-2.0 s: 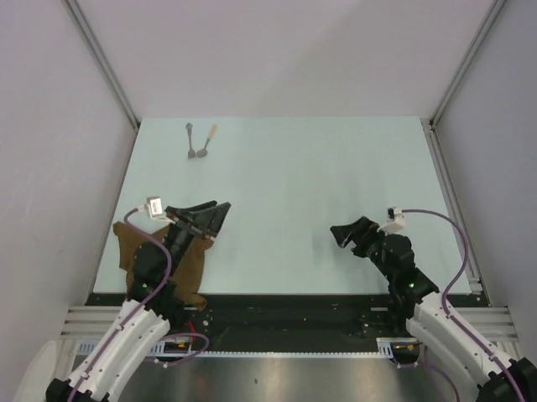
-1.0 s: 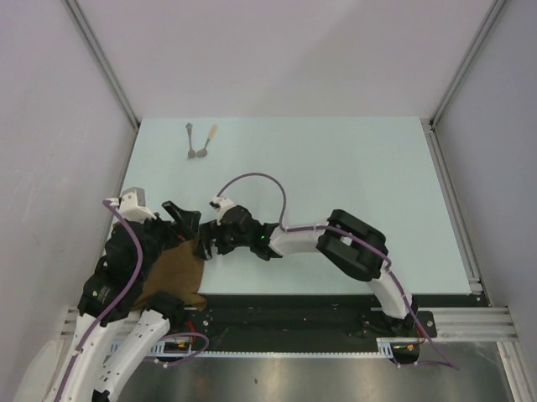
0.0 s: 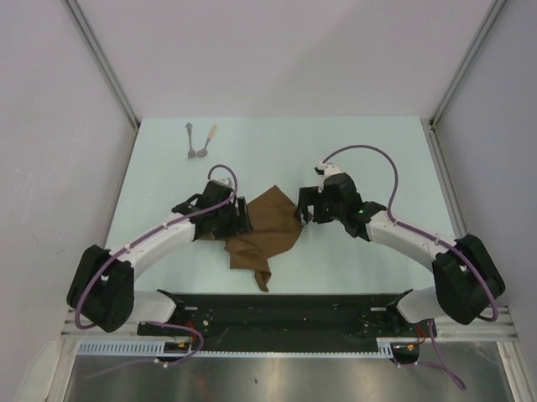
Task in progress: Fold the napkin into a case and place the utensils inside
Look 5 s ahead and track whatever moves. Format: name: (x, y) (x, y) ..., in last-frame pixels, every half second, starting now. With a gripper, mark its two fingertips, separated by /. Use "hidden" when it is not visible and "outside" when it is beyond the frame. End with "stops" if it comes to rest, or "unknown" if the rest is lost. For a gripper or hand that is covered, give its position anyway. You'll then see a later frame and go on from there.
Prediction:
brown napkin: (258, 231) (259, 231) (257, 222) (254, 211) (289, 223) (310, 233) (315, 233) stops
robot's left gripper: (231, 234)/(251, 229) (224, 243)/(240, 239) (237, 234)/(237, 234) (219, 179)/(219, 179) (275, 143)/(275, 143) (225, 182)/(247, 182) (281, 223)/(294, 226) (323, 221)/(337, 227) (330, 221)/(340, 225) (334, 220)/(334, 220) (313, 198)/(313, 198)
robot's right gripper: (295, 215)/(317, 212) (255, 266)/(270, 254) (270, 262)/(270, 262) (288, 206)/(288, 206) (331, 152)/(331, 152) (356, 182)/(380, 186) (350, 224)/(363, 231) (374, 228)/(383, 236) (373, 234)/(377, 237) (371, 233)/(374, 236) (364, 234)/(365, 235)

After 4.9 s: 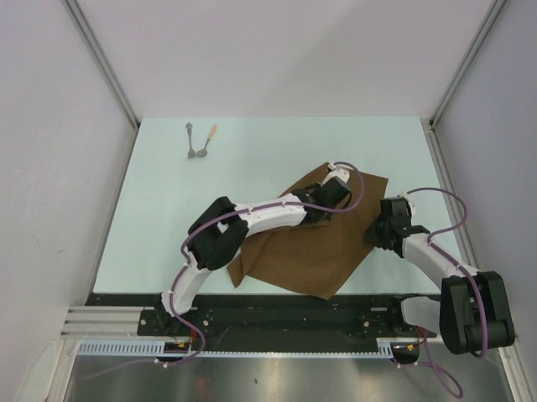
brown napkin: (316, 232) (316, 232) (316, 232) (316, 232) (316, 231) (313, 229) (311, 228) (299, 214) (295, 209) (297, 206) (300, 202)
robot's left gripper: (321, 206)/(321, 206) (274, 161)/(283, 163) (325, 210)/(337, 217) (323, 221)/(333, 228) (329, 220)/(331, 222) (328, 216)/(328, 216) (303, 176)/(303, 176) (224, 103)/(242, 104) (256, 150)/(267, 150) (252, 203)/(270, 205) (232, 220)/(253, 221)
robot's right gripper: (364, 235)/(366, 236) (353, 216)/(359, 220) (370, 216)/(381, 225) (371, 221)/(382, 229) (366, 222)/(376, 229) (360, 228)/(363, 230) (360, 226)/(360, 226) (358, 212)/(361, 214) (358, 174)/(368, 179) (360, 172)/(366, 176) (352, 143)/(367, 151)

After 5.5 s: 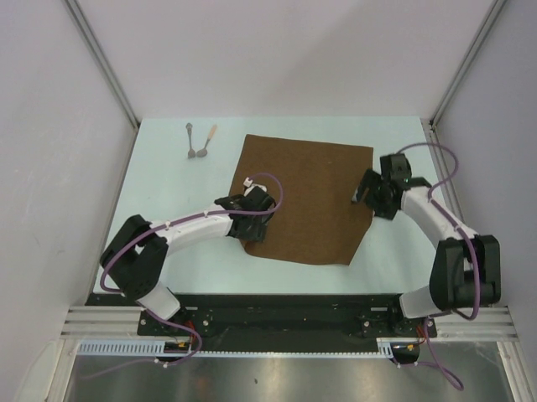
brown napkin: (302, 199) (298, 197) (294, 195) (291, 194) (290, 195) (289, 195) (290, 195) (293, 199) (299, 205) stops
robot's left gripper: (238, 233)/(257, 237) (236, 237)/(248, 239) (216, 247)/(227, 245) (214, 237)/(230, 233) (214, 237)/(226, 233) (220, 237)/(230, 235) (220, 237)/(230, 234) (220, 238)/(231, 235) (209, 245)/(225, 240) (208, 250)/(224, 245) (211, 253)/(226, 247)
robot's right gripper: (353, 203)/(374, 214) (351, 239)/(369, 251) (328, 224)/(341, 231) (323, 211)/(339, 219) (297, 206)/(313, 209) (293, 216)/(302, 215) (296, 215)/(298, 215) (325, 230)/(325, 230) (369, 262)/(372, 263) (370, 266)/(378, 274) (367, 270)/(369, 272)

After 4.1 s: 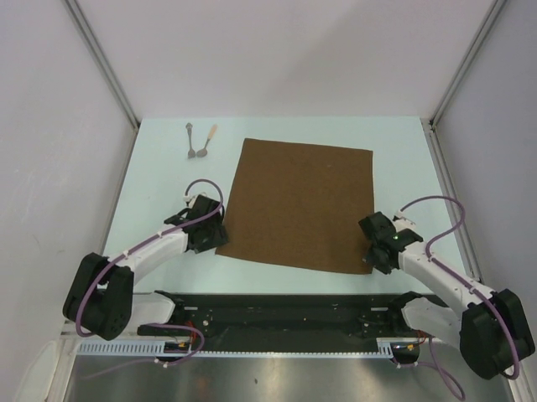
brown napkin: (301, 207) (301, 207) (301, 207) (301, 207) (301, 206) (302, 198) (303, 191) (301, 197) (300, 203) stops
robot's left gripper: (208, 247)/(225, 241) (209, 252)/(224, 246) (212, 252)/(225, 247) (212, 252)/(224, 245) (218, 248)/(221, 246) (221, 233)/(221, 233) (220, 221)/(220, 221) (216, 260)/(217, 260) (214, 263)/(224, 258) (225, 258)/(225, 258) (223, 242)/(223, 242)
robot's right gripper: (371, 262)/(378, 267) (368, 266)/(376, 274) (369, 271)/(369, 271) (369, 268)/(369, 268) (369, 268)/(369, 268) (375, 235)/(375, 235) (378, 221)/(378, 221) (371, 236)/(371, 236) stops

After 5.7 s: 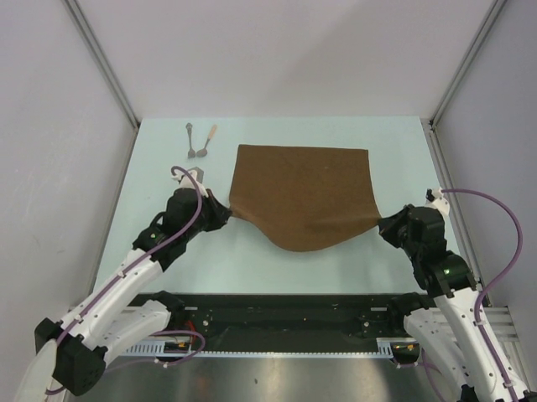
brown napkin: (304, 194) (300, 194) (297, 194) (302, 211) (305, 207) (305, 212) (304, 222) (302, 229) (303, 232) stops
robot's left gripper: (230, 210)/(230, 210) (221, 151)/(221, 151) (151, 111)/(151, 111) (228, 112)/(228, 112) (247, 130)/(247, 130) (242, 149)/(242, 149) (224, 203)/(224, 203) (225, 224)/(225, 224) (222, 229)/(222, 229) (221, 235)/(221, 235) (220, 238)/(220, 238)
robot's right gripper: (380, 221)/(380, 221) (404, 176)/(404, 176) (469, 159)/(469, 159) (401, 150)/(401, 150) (381, 146)/(381, 146) (381, 164)/(381, 164) (373, 236)/(373, 236) (373, 258)/(373, 258) (376, 264)/(376, 264) (372, 274)/(372, 274) (374, 276)/(374, 276)

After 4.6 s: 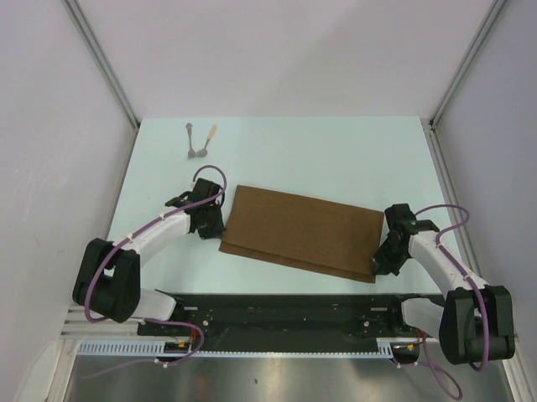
robot's left gripper: (221, 236)/(221, 236) (219, 239)/(219, 239) (220, 241)/(220, 241) (219, 244)/(219, 244) (218, 247)/(218, 247) (218, 247)/(220, 247) (232, 214)/(247, 211) (290, 207)/(290, 207) (273, 201)/(273, 201) (245, 187)/(245, 187) (275, 178)/(277, 177)
robot's right gripper: (374, 273)/(374, 273) (373, 277)/(373, 277) (374, 278)/(374, 278) (374, 279)/(374, 279) (374, 280)/(374, 280) (370, 276)/(378, 283) (360, 214)/(383, 231) (322, 214)/(327, 217) (323, 209)/(326, 211) (329, 209)/(331, 210) (321, 191)/(327, 196)

